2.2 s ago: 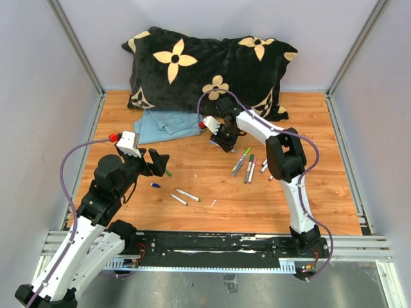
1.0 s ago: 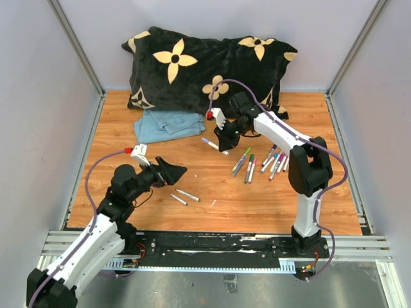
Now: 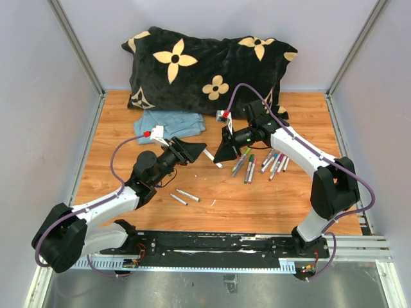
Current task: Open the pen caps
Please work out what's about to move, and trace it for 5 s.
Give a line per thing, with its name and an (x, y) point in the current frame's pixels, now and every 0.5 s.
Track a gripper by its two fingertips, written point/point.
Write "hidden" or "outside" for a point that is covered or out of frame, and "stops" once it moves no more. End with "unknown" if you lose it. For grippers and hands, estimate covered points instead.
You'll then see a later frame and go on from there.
white marker body with lavender end: (211, 157) (211, 157) (212, 159) (213, 161) (212, 169) (204, 179) (198, 184) (197, 184) (196, 187) stops
robot's left gripper: (197, 144)/(205, 143) (204, 143)/(205, 143) (205, 144)/(206, 144) (204, 144)/(205, 144) (170, 120)/(171, 119) (160, 158)/(161, 157) (157, 169)/(158, 168) (157, 170)/(159, 169) (157, 171)/(159, 170) (161, 171)/(162, 170) (165, 171)/(166, 170)
robot's right gripper: (214, 160)/(214, 159) (214, 161)/(214, 159) (210, 171)/(210, 163) (208, 168)/(208, 166) (210, 176)/(210, 175) (201, 187)/(202, 185) (199, 188)/(200, 186) (198, 188)/(199, 187) (196, 190)/(198, 187) (196, 190)/(199, 185) (209, 171)/(211, 159)

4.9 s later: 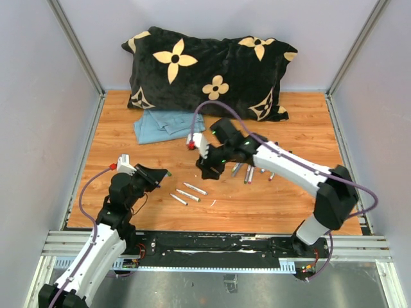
robot's left gripper: (165, 171)/(166, 170) (172, 174)/(173, 173) (177, 171)/(178, 169) (177, 167)/(179, 165) (178, 165)/(179, 163) (174, 170)/(176, 168) (173, 172)/(176, 169) (170, 173)/(174, 169) (173, 162)/(180, 157) (179, 165)/(193, 159) (187, 166)/(200, 163)
robot's right gripper: (203, 177)/(205, 166) (224, 163)/(226, 152) (224, 163)/(226, 152) (223, 164)/(225, 153) (223, 164)/(225, 153) (223, 165)/(225, 153) (223, 165)/(225, 153) (223, 165)/(225, 153) (226, 162)/(229, 149) (234, 156)/(238, 144) (239, 155)/(243, 143)

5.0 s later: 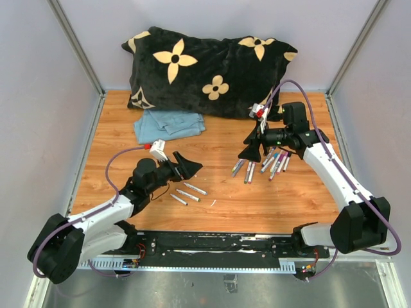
white marker body with lime green end: (240, 160) (240, 160) (240, 160) (240, 160) (240, 160) (235, 163) (223, 165) (214, 167) (213, 167) (215, 164) (217, 160)
lime green pen cap: hidden hidden hidden (248, 151) (248, 151) (242, 153) (231, 154) (221, 156) (219, 157) (221, 153) (221, 147)
robot's left gripper: (189, 167)/(202, 165) (200, 169)/(214, 171) (213, 165)/(227, 169) (227, 159)/(233, 161) (231, 162)/(237, 164) (233, 164)/(237, 166) (224, 166)/(226, 166) (208, 174)/(209, 175) (209, 170)/(212, 172) (210, 170)/(211, 171) (212, 166)/(213, 166)
robot's right gripper: (239, 155)/(243, 143) (239, 155)/(244, 142) (242, 152)/(248, 140) (246, 148)/(254, 137) (247, 148)/(254, 137) (247, 148)/(254, 137) (247, 148)/(254, 137) (247, 148)/(254, 138) (246, 148)/(253, 138) (245, 150)/(250, 140) (240, 152)/(244, 146)

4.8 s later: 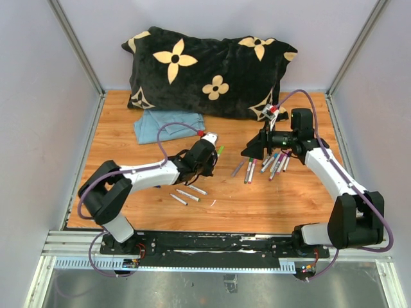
white marker body with lime green end: (215, 162) (219, 158) (227, 154) (228, 156) (229, 157) (230, 159) (228, 161) (224, 166) (222, 169) stops
lime green pen cap: (221, 150) (222, 143) (228, 137) (227, 139) (226, 141) (225, 143) (222, 147) (218, 152) (215, 155) stops
robot's left gripper: (211, 167)/(212, 168) (217, 165)/(218, 165) (225, 161)/(226, 161) (225, 163)/(227, 163) (205, 164)/(218, 172) (197, 157)/(205, 164) (201, 156)/(207, 163) stops
robot's right gripper: (242, 152)/(247, 145) (233, 153)/(238, 149) (225, 152)/(230, 152) (222, 155)/(223, 155) (226, 156)/(226, 155) (226, 161)/(226, 160) (225, 164)/(225, 163) (219, 172)/(219, 171) stops

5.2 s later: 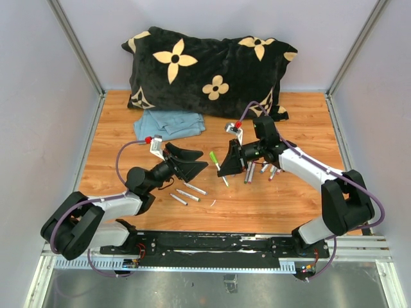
white marker body with lime green end: (220, 171) (219, 172) (219, 171) (215, 174) (211, 172) (209, 176) (206, 183) stops
lime green pen cap: (213, 157) (212, 158) (212, 157) (187, 135) (174, 145) (172, 160) (171, 164) hidden (182, 166) stops
robot's left gripper: (202, 153)/(207, 162) (209, 154)/(212, 159) (216, 157)/(216, 158) (186, 127)/(186, 127) (176, 143)/(176, 142) (169, 160)/(169, 159) (169, 161)/(170, 160) (173, 165)/(174, 164) (180, 164)/(181, 163) (182, 165)/(184, 164) (177, 168)/(182, 164)
robot's right gripper: (217, 174)/(217, 173) (216, 176)/(216, 175) (216, 176)/(216, 175) (213, 176)/(212, 175) (210, 172)/(210, 171) (207, 185)/(208, 183) (205, 185)/(207, 182) (205, 186)/(208, 181) (215, 176)/(217, 171) (231, 157)/(233, 152) (231, 157)/(233, 152)

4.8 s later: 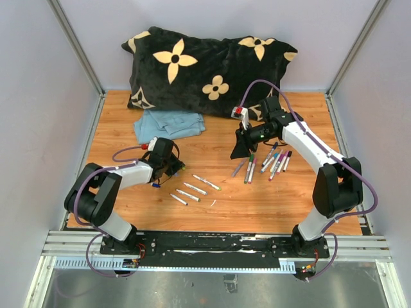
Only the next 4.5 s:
robot's left gripper: (181, 167)/(183, 164) (175, 166)/(180, 162) (170, 158)/(177, 152) (173, 160)/(185, 153) (177, 161)/(189, 156) (192, 166)/(204, 166) (207, 171)/(221, 175) (215, 172)/(230, 177) stops
robot's right gripper: (231, 157)/(233, 152) (231, 157)/(233, 152) (233, 155)/(235, 150) (233, 155)/(235, 150) (233, 155)/(234, 150) (235, 154)/(237, 149) (237, 153)/(239, 148) (238, 152)/(240, 147) stops

